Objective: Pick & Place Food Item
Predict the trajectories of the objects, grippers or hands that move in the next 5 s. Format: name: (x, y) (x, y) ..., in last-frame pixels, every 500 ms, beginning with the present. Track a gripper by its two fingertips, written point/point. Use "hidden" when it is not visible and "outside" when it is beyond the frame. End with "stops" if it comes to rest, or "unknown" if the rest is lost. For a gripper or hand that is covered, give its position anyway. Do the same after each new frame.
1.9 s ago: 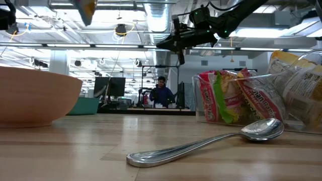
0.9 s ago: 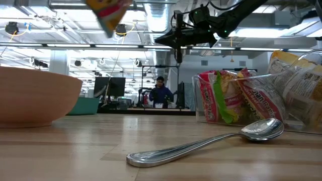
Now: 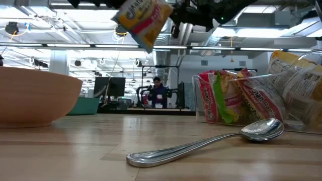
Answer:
beef ramen packet with blue edges: (143, 21) (152, 26) (153, 25) (150, 16) (144, 12) (142, 11) (142, 11) (142, 11) (140, 11) (141, 12) (153, 21)
robot's left gripper: outside (150, 3)/(150, 3) (150, 3)/(150, 3) outside outside outside outside outside outside outside outside
robot's right gripper: (160, 9)/(160, 9) (160, 4)/(160, 4) (191, 18)/(191, 18) (210, 8)/(210, 8) outside (187, 4)/(187, 5) outside outside outside/(173, 4) outside outside

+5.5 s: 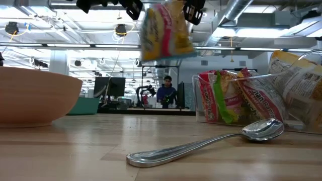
beef ramen packet with blue edges: (167, 32) (176, 34) (186, 36) (213, 34) (245, 30) (276, 26) (283, 29) (283, 32) (297, 42) (295, 45) (289, 50)
robot's left gripper: outside (154, 8)/(153, 3) (145, 31)/(146, 29) stops
robot's right gripper: (181, 3)/(181, 3) (180, 6)/(180, 6) (185, 9)/(185, 9) outside outside outside outside outside (307, 8)/(307, 8) (305, 15)/(305, 15) (285, 21)/(285, 21)

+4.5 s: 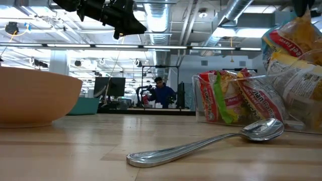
beef ramen packet with blue edges: (295, 45) (289, 50) (287, 52) (289, 54) (289, 53) (288, 56) (286, 60) (285, 64) stops
robot's right gripper: (305, 15)/(305, 15) (285, 21)/(285, 21) (279, 24)/(279, 24) (289, 26)/(289, 26) (288, 26)/(291, 26) (292, 30)/(305, 30) (283, 35)/(297, 35) (268, 41)/(278, 41) (272, 37)/(280, 40) (265, 26)/(274, 32) (234, 11)/(238, 15)

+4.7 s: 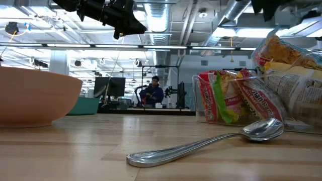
robot's left gripper: (144, 31)/(146, 29) (144, 31)/(146, 29) (144, 31)/(146, 29) (144, 31)/(146, 29) (147, 29)/(149, 25) (156, 6)/outside outside stops
robot's right gripper: (258, 15)/(266, 21) (215, 8)/(216, 9) outside outside outside (229, 1)/(229, 1) (230, 3)/(230, 3) outside (224, 27)/(224, 27) (226, 78)/(226, 78) (230, 105)/(230, 105)

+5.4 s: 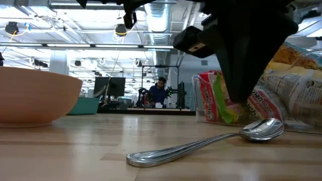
metal spoon: (209, 142) (209, 142) (211, 142) (218, 144) (218, 144) (214, 144) (210, 144) (199, 141) (190, 139) stops
robot's right gripper: (238, 100)/(238, 100) (247, 103)/(227, 104) (242, 128)/(225, 127) (237, 124)/(221, 123) (266, 118)/(242, 119) (272, 133)/(248, 132) (258, 133)/(237, 131) (240, 131)/(223, 128) (225, 130)/(210, 125) (220, 129)/(205, 124) (223, 130)/(206, 126)

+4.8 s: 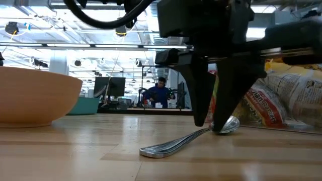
metal spoon: (189, 138) (191, 138) (194, 138) (196, 138) (178, 89) (167, 49) (184, 40) (199, 24) (209, 4) (203, 9) (195, 14)
robot's right gripper: (219, 129)/(203, 125) (232, 141)/(214, 137) (224, 140)/(215, 138) (220, 140)/(217, 139) (195, 111)/(195, 111) (198, 59)/(197, 59) (224, 58)/(224, 58) (216, 30)/(215, 30) (214, 5)/(212, 5) (202, 14)/(201, 14) (192, 18)/(191, 18)

